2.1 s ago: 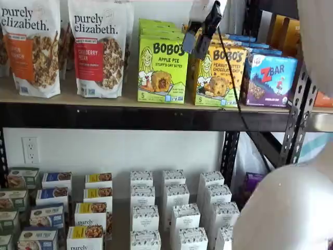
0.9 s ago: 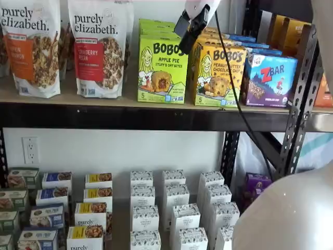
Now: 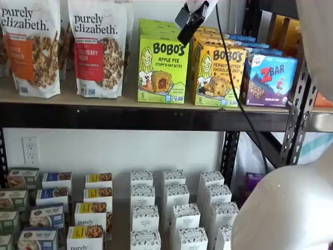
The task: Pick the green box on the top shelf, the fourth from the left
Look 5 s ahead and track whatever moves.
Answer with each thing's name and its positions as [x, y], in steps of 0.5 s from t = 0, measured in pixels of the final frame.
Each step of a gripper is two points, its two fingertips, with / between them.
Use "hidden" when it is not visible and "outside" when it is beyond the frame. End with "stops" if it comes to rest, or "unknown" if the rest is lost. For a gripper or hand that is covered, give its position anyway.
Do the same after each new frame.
robot gripper with black fingers: [182, 43]/[178, 24] [181, 43]/[177, 24] [178, 46]/[175, 27] [179, 50]/[175, 31] [179, 55]/[175, 36] [179, 57]/[175, 39] [179, 60]/[175, 41] [179, 62]/[175, 42] [177, 62]/[174, 45] [176, 62]/[174, 48] [175, 62]/[174, 50]

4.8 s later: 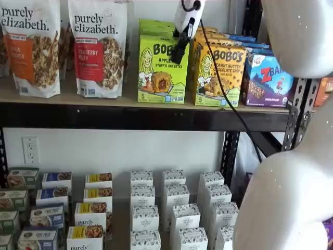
green Bobo's apple pie box: [163, 69] [163, 69] [163, 69] [163, 69] [163, 68] [163, 68] [163, 66] [164, 65] [164, 63] [166, 59] [170, 57]
robot gripper with black fingers: [175, 63]/[174, 50] [175, 62]/[174, 50] [174, 62]/[174, 51] [174, 62]/[174, 51] [174, 62]/[174, 51] [174, 61]/[174, 50] [175, 59]/[174, 48] [176, 57]/[175, 46] [176, 55]/[176, 44] [179, 51]/[178, 40] [183, 48]/[182, 37]

